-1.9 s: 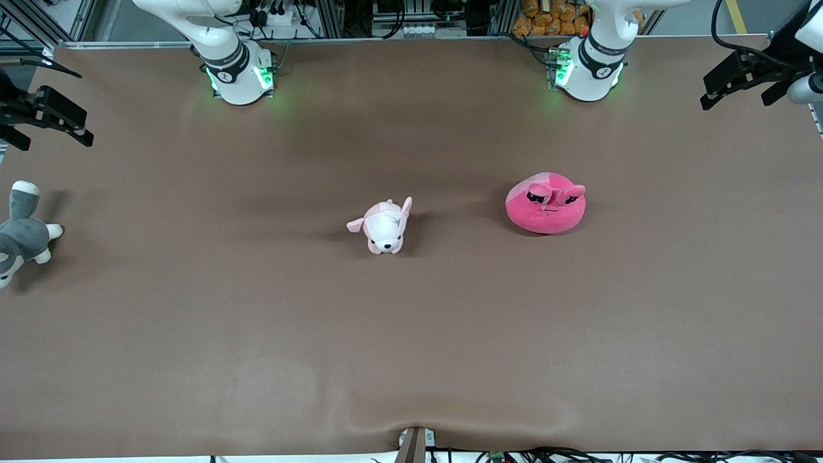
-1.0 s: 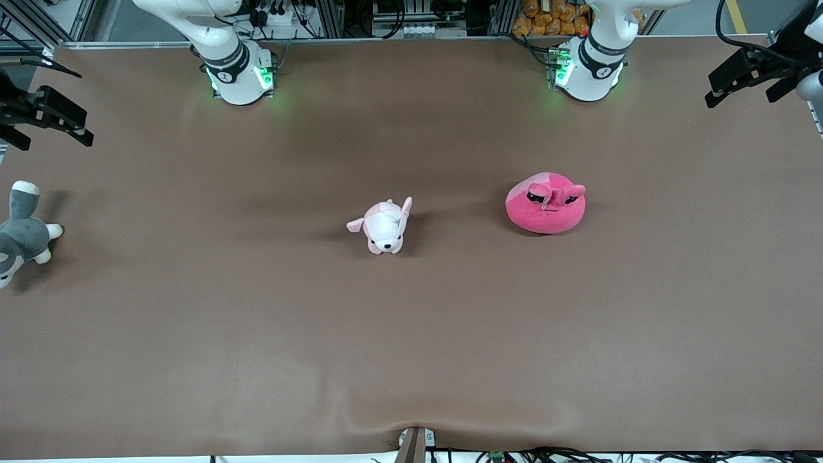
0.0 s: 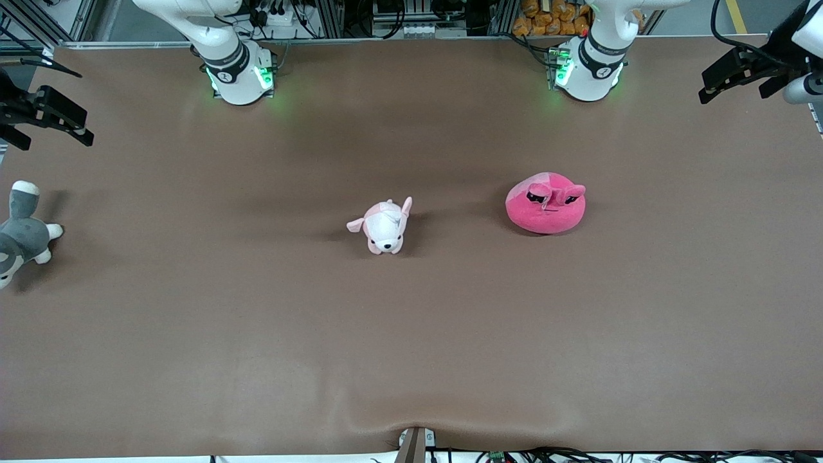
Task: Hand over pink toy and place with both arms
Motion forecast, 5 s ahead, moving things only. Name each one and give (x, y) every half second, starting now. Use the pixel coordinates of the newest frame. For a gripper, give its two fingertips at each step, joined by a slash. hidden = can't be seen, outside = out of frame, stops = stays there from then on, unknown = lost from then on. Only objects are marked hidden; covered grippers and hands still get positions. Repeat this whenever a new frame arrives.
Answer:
robot's left gripper: (705, 102)/(762, 95) (703, 102)/(759, 95) (702, 105)/(757, 97) (697, 112)/(750, 98) (690, 129)/(738, 111) (671, 147)/(717, 131) (649, 165)/(687, 145) (637, 184)/(663, 154) (629, 195)/(648, 160) (626, 215)/(630, 173) (625, 224)/(621, 182)

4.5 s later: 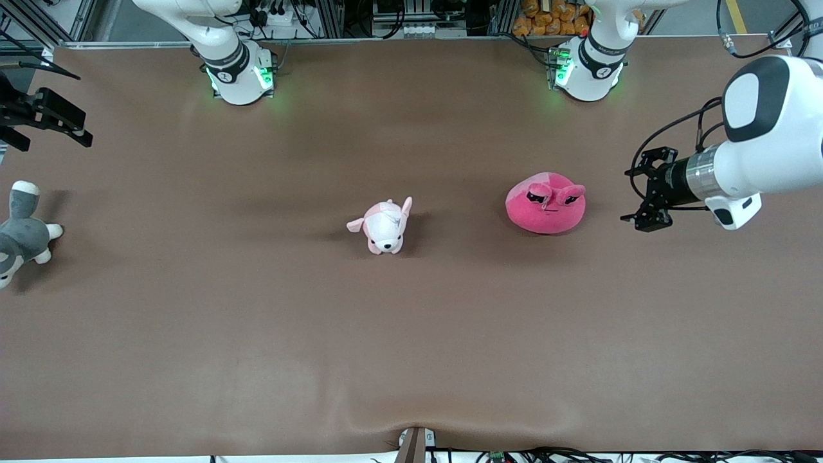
bright pink round plush toy: (545, 203) (545, 203) (545, 203) (545, 203) (545, 203) (545, 203) (545, 202) (540, 202) (467, 189) (414, 203) (401, 206)
robot's left gripper: (626, 215)/(630, 173) (625, 224)/(621, 182) (609, 230)/(597, 191) (596, 221)/(584, 184) (588, 206)/(577, 170) (578, 201)/(570, 174) (573, 192)/(571, 186) (565, 188)/(564, 184) (495, 168)/(494, 163) (431, 181)/(430, 176) (422, 184)/(420, 179)
robot's right gripper: (31, 146)/(89, 142) (31, 146)/(88, 142) (31, 146)/(89, 142) (31, 145)/(89, 142) (32, 148)/(89, 144) (28, 162)/(80, 163) (37, 176)/(85, 177) (66, 166)/(108, 178) (153, 142)/(181, 173) (260, 134)/(273, 180) (343, 153)/(342, 201)

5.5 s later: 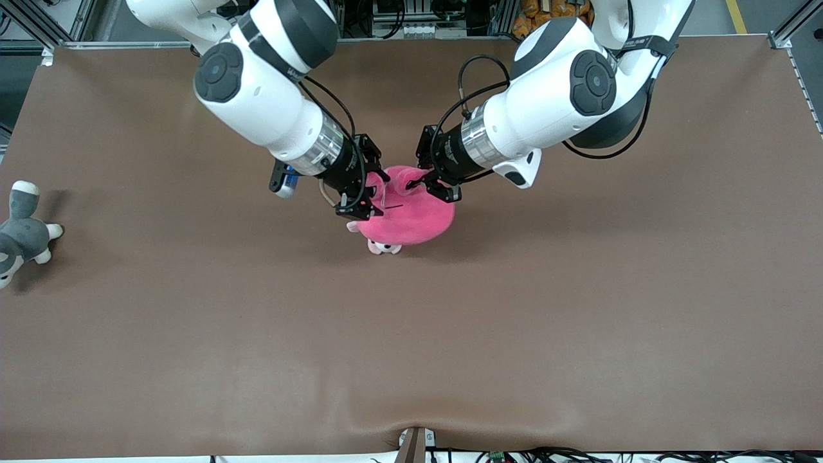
bright pink round plush toy: (405, 206) (398, 214) (366, 218) (238, 260) (169, 255) (184, 246) stops
robot's left gripper: (414, 180)/(413, 175) (417, 185)/(414, 176) (453, 197)/(444, 152) (542, 170)/(551, 123) (639, 156)/(672, 122) (692, 157)/(738, 133) (690, 171)/(741, 162) (681, 145)/(733, 138) (696, 132)/(751, 126) (702, 128)/(758, 122) (710, 126)/(767, 121)
robot's right gripper: (385, 180)/(379, 214) (378, 195)/(376, 203) (350, 201)/(349, 207) (209, 238)/(206, 244) (124, 240)/(122, 247) (149, 239)/(149, 244) (147, 221)/(149, 239) (119, 212)/(127, 251) (101, 183)/(124, 221) (40, 97)/(90, 110) (56, 124)/(115, 121)

